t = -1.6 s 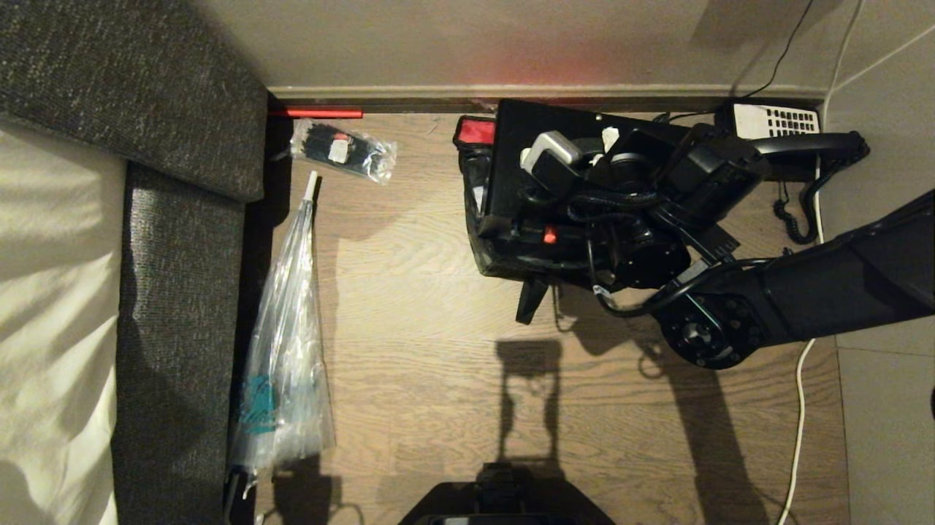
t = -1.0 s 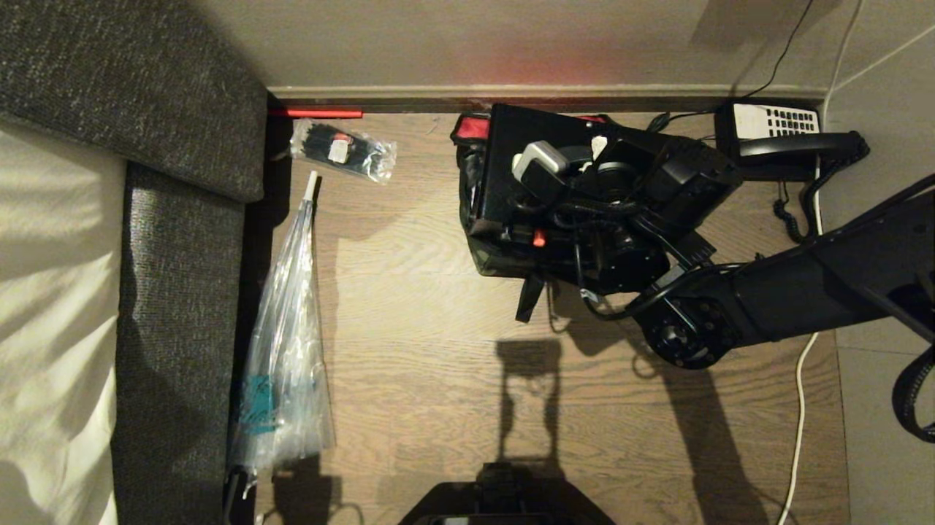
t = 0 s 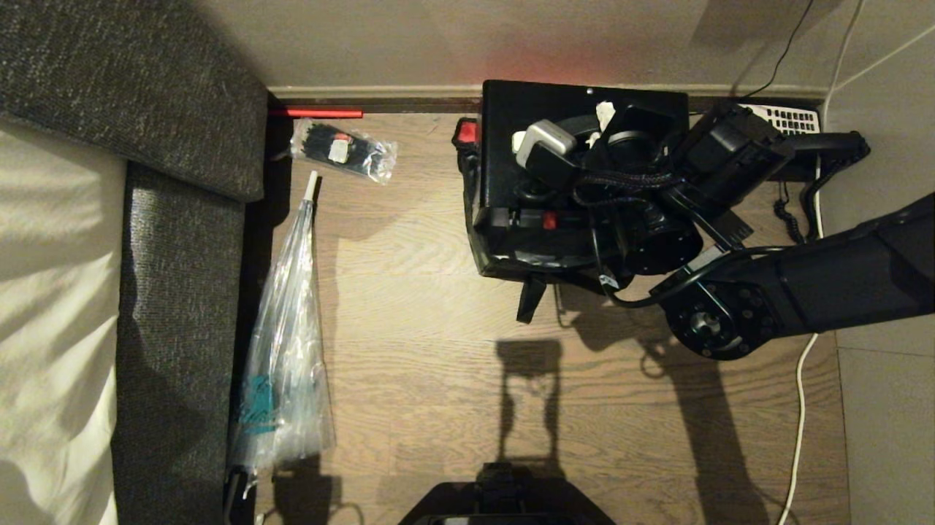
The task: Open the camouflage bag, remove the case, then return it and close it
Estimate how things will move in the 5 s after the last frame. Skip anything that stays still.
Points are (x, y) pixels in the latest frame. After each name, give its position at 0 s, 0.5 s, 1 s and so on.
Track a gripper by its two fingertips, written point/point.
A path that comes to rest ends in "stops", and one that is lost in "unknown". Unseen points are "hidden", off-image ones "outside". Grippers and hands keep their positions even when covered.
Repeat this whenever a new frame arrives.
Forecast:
black case with handle: (581, 174) (584, 176) (586, 178) (584, 178) (580, 183) (578, 189) (576, 192) (572, 196) (570, 200) stops
robot's right gripper: (587, 100)/(590, 93) (590, 100)/(594, 93) (588, 104)/(591, 97) (587, 107)/(589, 100) (580, 113)/(583, 106) (577, 123)/(579, 116) (575, 131)/(577, 125) (572, 139)/(574, 132) (574, 140)/(577, 134) (566, 147)/(568, 141) (564, 157)/(566, 152)

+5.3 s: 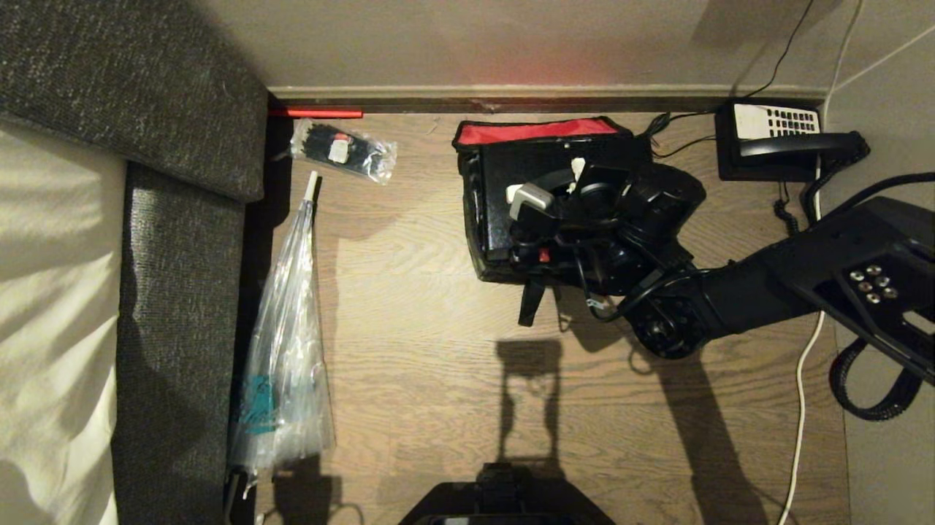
black case with handle: (567, 207) (564, 214) (561, 221) (560, 223) (560, 223) (560, 223) (560, 223) (560, 223) (560, 233) (561, 250) (562, 264)
camouflage bag with red lining: (557, 206) (558, 210) (560, 215) (560, 217) (560, 217) (560, 217) (560, 217) (560, 217) (560, 225) (562, 240) (562, 251)
robot's right gripper: (564, 159)/(565, 154) (558, 175)/(559, 170) (555, 190)/(556, 185) (555, 211)/(563, 176) (571, 202)/(593, 150) (655, 184)/(657, 183) (693, 226)/(695, 226) (685, 197)/(686, 197) (687, 199)/(688, 199) (684, 204)/(685, 205) (679, 219)/(680, 220)

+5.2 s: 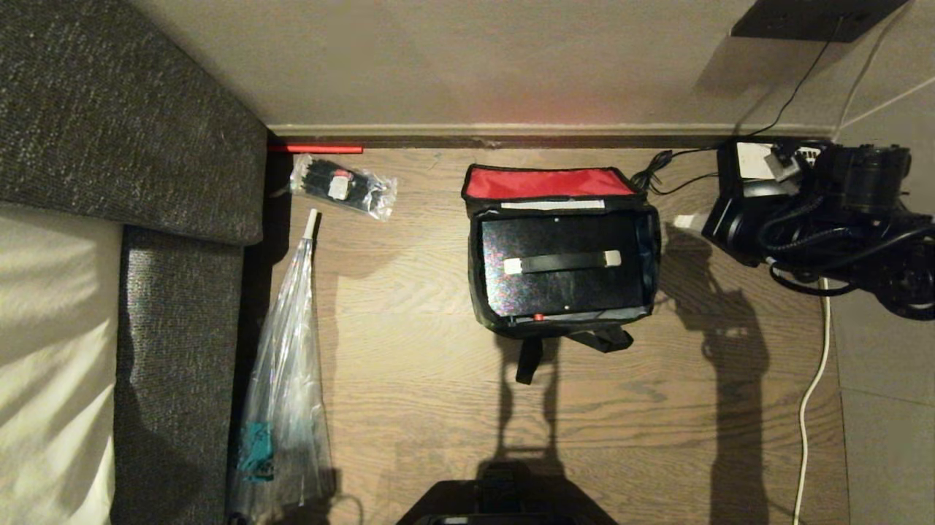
camouflage bag with red lining: (562, 254) (562, 254) (562, 254) (562, 254) (562, 254) (562, 254) (562, 246) (561, 235) (561, 223) stops
robot's right gripper: (674, 224)/(675, 225) (674, 205)/(675, 206) (666, 179)/(671, 189) (651, 173)/(659, 202) (642, 157)/(638, 198) (629, 159)/(619, 203) (633, 147)/(620, 194) (650, 114)/(627, 169) (673, 89)/(644, 152) (677, 86)/(646, 154) (666, 103)/(640, 171)

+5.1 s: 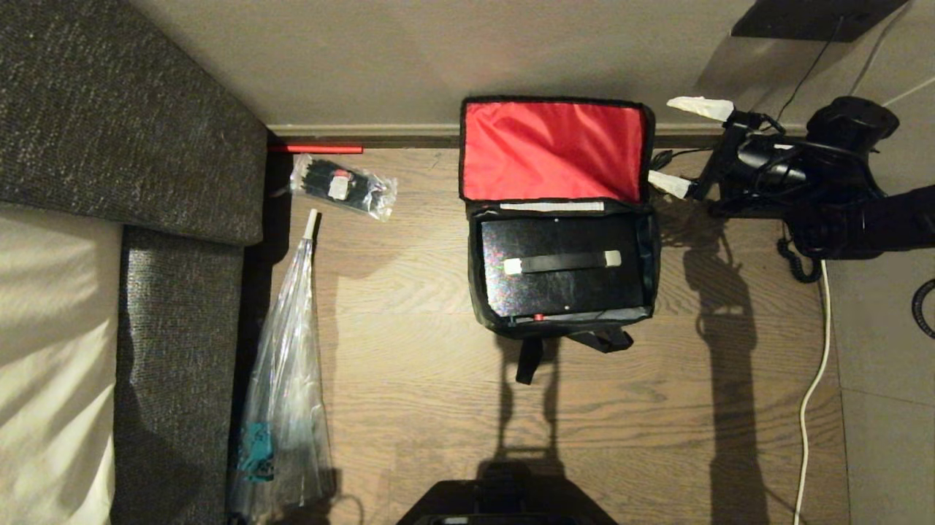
camouflage bag with red lining: (561, 225) (561, 225) (561, 233) (562, 238) (562, 239) (561, 236) (563, 238) (564, 238) (564, 241) (564, 244) (562, 249)
robot's right gripper: (666, 104)/(639, 172) (656, 118)/(634, 184) (646, 130)/(627, 185) (625, 159)/(614, 205) (620, 174)/(615, 195) (619, 179)/(619, 181) (622, 195)/(621, 196) (626, 201)/(626, 202) (630, 197)/(625, 208) (629, 189)/(624, 207) (614, 183)/(611, 205)

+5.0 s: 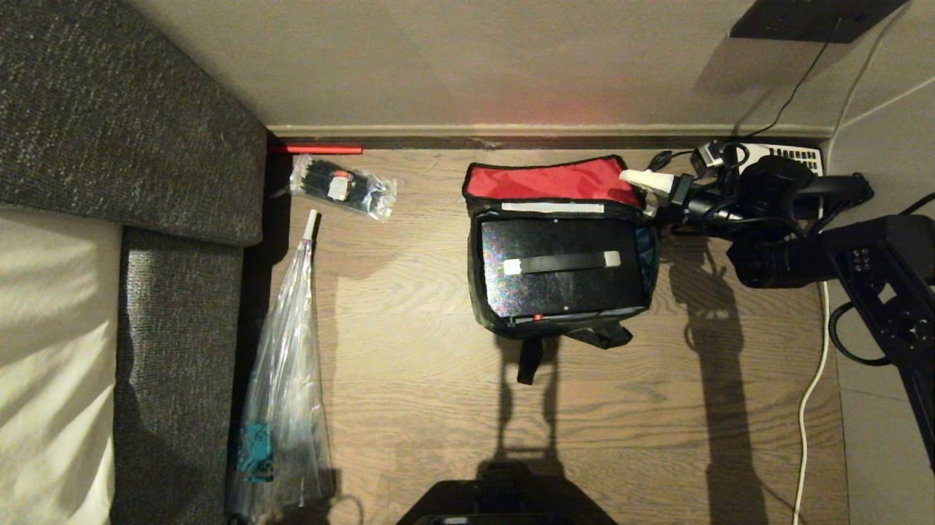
black case with handle: (562, 268) (562, 268) (562, 268) (563, 284) (564, 302) stops
camouflage bag with red lining: (562, 249) (562, 249) (562, 248) (562, 256) (562, 266) (562, 269) (562, 276) stops
robot's right gripper: (614, 183)/(611, 205) (631, 160)/(613, 189) (638, 164)/(618, 195) (638, 168)/(617, 199) (637, 169)/(617, 200) (636, 168)/(616, 201) (634, 174)/(618, 209) (621, 189)/(618, 222) (614, 207)/(626, 235) (613, 189)/(622, 221) (617, 157)/(611, 202)

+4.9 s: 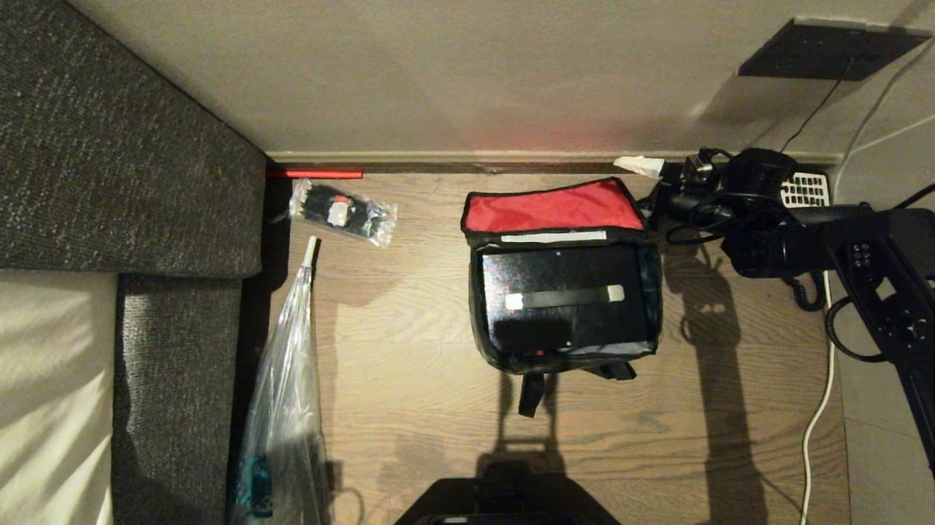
black case with handle: (564, 302) (564, 302) (564, 302) (564, 302) (564, 302) (564, 302) (564, 302) (569, 320) (570, 329) hidden hidden
camouflage bag with red lining: (562, 280) (562, 269) (562, 260) (562, 258) (562, 259) (563, 260) (564, 260) (570, 307) (578, 321) stops
robot's right gripper: (615, 163)/(612, 205) (623, 140)/(612, 194) (629, 129)/(622, 192) (629, 152)/(633, 201) (631, 174)/(631, 176) (635, 180)/(635, 182) (654, 228)/(654, 229) (681, 316)/(681, 316) (698, 357)/(704, 356) (693, 397)/(721, 385) (740, 386)/(777, 374)

